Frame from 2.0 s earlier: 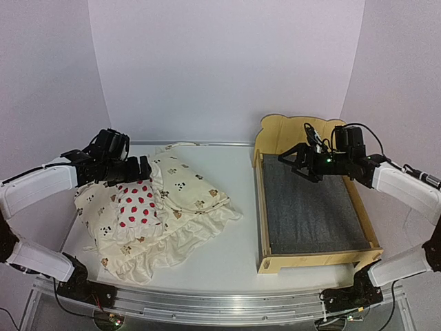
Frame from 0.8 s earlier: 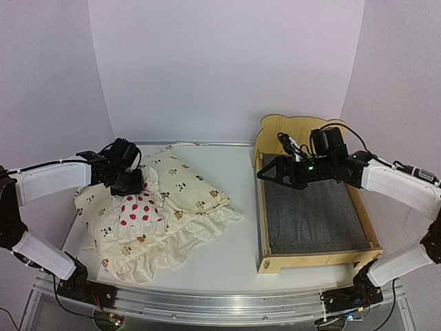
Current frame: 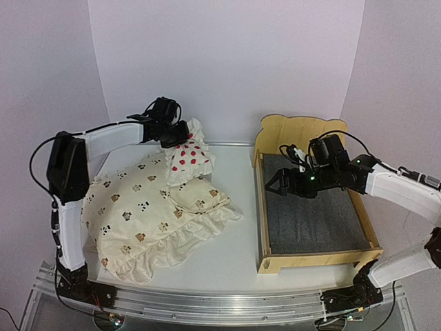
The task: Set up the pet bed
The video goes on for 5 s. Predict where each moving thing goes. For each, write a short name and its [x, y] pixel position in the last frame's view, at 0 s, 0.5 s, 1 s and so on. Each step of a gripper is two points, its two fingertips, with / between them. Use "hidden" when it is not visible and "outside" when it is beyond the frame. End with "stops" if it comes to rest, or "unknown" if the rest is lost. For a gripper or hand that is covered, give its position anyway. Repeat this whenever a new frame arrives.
small white pillow with red dots: [189, 156] [203, 152] [205, 159] [205, 159] [205, 159] [206, 159] [208, 159] stops
cream bear-print ruffled mattress: [153, 211] [153, 211] [153, 211] [153, 211] [153, 211] [154, 211] [160, 212] [165, 214] [167, 220] [170, 226] [170, 226]
robot's left gripper: [186, 138]/[186, 138] [199, 140]/[199, 140] [181, 141]/[200, 132] [133, 158]/[158, 153] [110, 180]/[133, 174] [100, 194]/[121, 182] [115, 206]/[125, 200] [138, 212]/[138, 211] [128, 209]/[144, 204] [130, 181]/[152, 178] [135, 166]/[156, 165]
robot's right gripper: [266, 188]/[287, 191] [273, 194]/[295, 196] [268, 194]/[290, 197] [253, 185]/[273, 186] [246, 194]/[266, 193] [245, 195]/[265, 194] [251, 196]/[271, 194] [255, 199]/[275, 197] [255, 198]/[276, 199] [246, 208]/[269, 207] [250, 208]/[274, 208]

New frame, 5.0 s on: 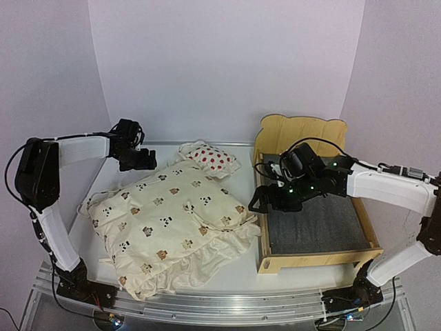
cream bear-print ruffled mattress: [170, 226] [169, 226] [164, 234] [171, 231] [178, 229] [181, 232] [183, 232] [186, 232] [187, 225] [197, 197] [227, 175]
robot's left gripper: [135, 167]/[156, 165] [146, 177]/[164, 177] [136, 188]/[154, 187] [138, 191]/[151, 189] [134, 198]/[147, 195] [126, 200]/[146, 194] [133, 211]/[154, 206] [140, 214]/[159, 210] [150, 212]/[152, 211] [159, 181]/[159, 181] [177, 147]/[177, 147]
robot's right gripper: [250, 209]/[274, 208] [222, 223]/[248, 221] [189, 244]/[215, 246] [190, 244]/[204, 245] [212, 194]/[235, 197] [225, 208]/[249, 208] [222, 219]/[245, 220] [211, 223]/[233, 227] [209, 225]/[217, 226] [213, 195]/[214, 195] [245, 147]/[246, 147]

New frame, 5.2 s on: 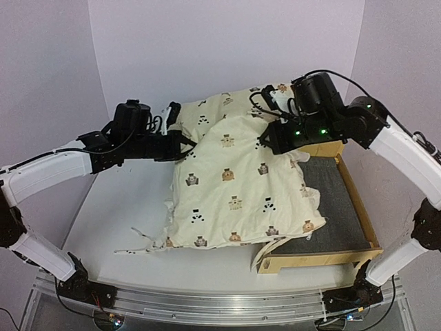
small white pillow with red dots: hidden [209, 160] [209, 160] [209, 160] [209, 160] [211, 161] [214, 163] [215, 164] [217, 165] [204, 164] [187, 162]
cream bear-print ruffled mattress: [240, 169] [314, 139] [314, 176] [311, 199] [311, 200] [310, 200] [310, 200] [310, 200] [310, 200] [295, 197] [275, 194]
wooden pet bed frame: [311, 197] [311, 197] [311, 197] [311, 197] [311, 197] [311, 197] [311, 197] [311, 197] [311, 197] [297, 194] [277, 190]
robot's left gripper: [198, 148]/[198, 148] [258, 127]/[258, 127] [273, 184]/[273, 184] [278, 176]/[278, 176] [264, 182]/[281, 185] [233, 161]/[250, 164] [239, 137]/[249, 145] [236, 144]/[242, 151] [233, 156]/[239, 159] [225, 166]/[232, 169] [217, 166]/[226, 168]
robot's right gripper: [262, 139]/[263, 139] [322, 95]/[323, 95] [334, 167]/[335, 167] [336, 171]/[337, 171] [335, 183]/[345, 182] [328, 178]/[353, 178] [325, 178]/[350, 182] [317, 187]/[340, 195] [324, 168]/[347, 180] [342, 170]/[357, 187] [330, 174]/[343, 190]

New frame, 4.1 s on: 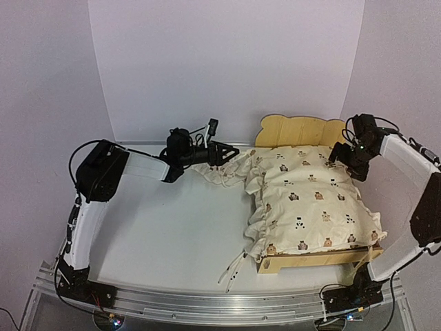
small white pillow with red dots: [217, 165] [200, 164] [183, 162] [165, 160] [145, 164] [130, 168] stops
cream bear-print ruffled mattress: [310, 200] [290, 196] [270, 193] [250, 189] [237, 189] [235, 190] [263, 192] [270, 194] stops
wooden pet bed frame: [311, 197] [291, 193] [271, 189] [252, 185] [238, 186] [235, 187] [264, 189] [271, 190] stops
robot's left gripper: [232, 149]/[238, 152] [223, 173]/[230, 175] [211, 168]/[220, 170] [186, 190]/[197, 191] [175, 216]/[186, 216] [197, 227]/[209, 227] [241, 232]/[253, 233] [232, 236]/[249, 243] [197, 185]/[218, 197] [189, 131]/[203, 141] [203, 132]/[212, 139]
robot's right gripper: [331, 162]/[352, 176] [341, 172]/[355, 189] [320, 173]/[333, 189] [275, 162]/[290, 174] [240, 154]/[255, 164] [260, 161]/[279, 170] [306, 157]/[330, 163] [328, 144]/[353, 150] [321, 167]/[345, 177] [316, 185]/[337, 197] [313, 197]/[331, 213]

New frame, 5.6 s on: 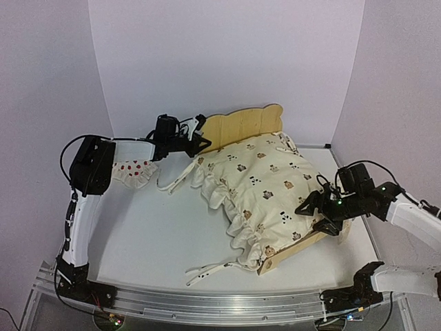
cream bear-print ruffled mattress: [268, 193] [267, 195] [263, 195] [252, 194] [252, 193] [258, 192] [264, 191] [269, 190] [274, 189] stops
wooden pet bed frame: [270, 190] [268, 191] [262, 191] [250, 190] [248, 188] [253, 186] [257, 183] [262, 181] [267, 180] stops
robot's left gripper: [207, 142]/[209, 143] [203, 146]/[204, 148] [198, 149]/[200, 150] [180, 159]/[182, 160] [179, 176]/[181, 176] [178, 189]/[180, 190] [184, 190]/[186, 190] [190, 184]/[192, 184] [198, 184]/[200, 184] [196, 189]/[203, 190] [177, 194]/[191, 194]
robot's right gripper: [297, 212]/[314, 227] [308, 209]/[329, 224] [311, 228]/[333, 242] [302, 220]/[326, 231] [309, 199]/[330, 213] [315, 174]/[338, 184] [323, 172]/[347, 180] [275, 170]/[298, 174] [251, 180]/[275, 180] [211, 208]/[236, 200] [197, 205]/[221, 197]

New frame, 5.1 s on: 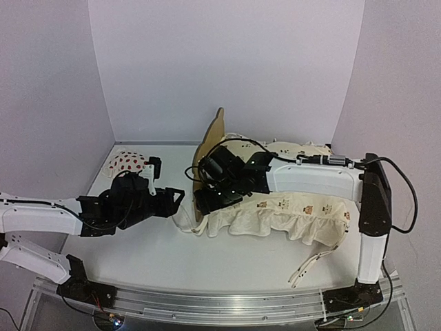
cream bear-print ruffled mattress: [276, 189] [276, 190] [276, 189] [284, 188] [287, 188] stops
robot's left gripper: [169, 193]/[183, 194] [153, 201]/[167, 201] [155, 202]/[167, 203] [175, 203]/[186, 207] [205, 213]/[213, 219] [217, 212]/[223, 217] [219, 204]/[225, 209] [223, 211]/[223, 211] [216, 203]/[224, 210] [220, 209]/[228, 218] [225, 209]/[231, 216]
robot's right gripper: [198, 207]/[220, 199] [205, 207]/[217, 202] [213, 201]/[214, 201] [232, 165]/[233, 165] [242, 167]/[242, 166] [242, 167]/[243, 166] [243, 167]/[244, 166] [245, 167]/[246, 167] [247, 168]/[248, 168] stops

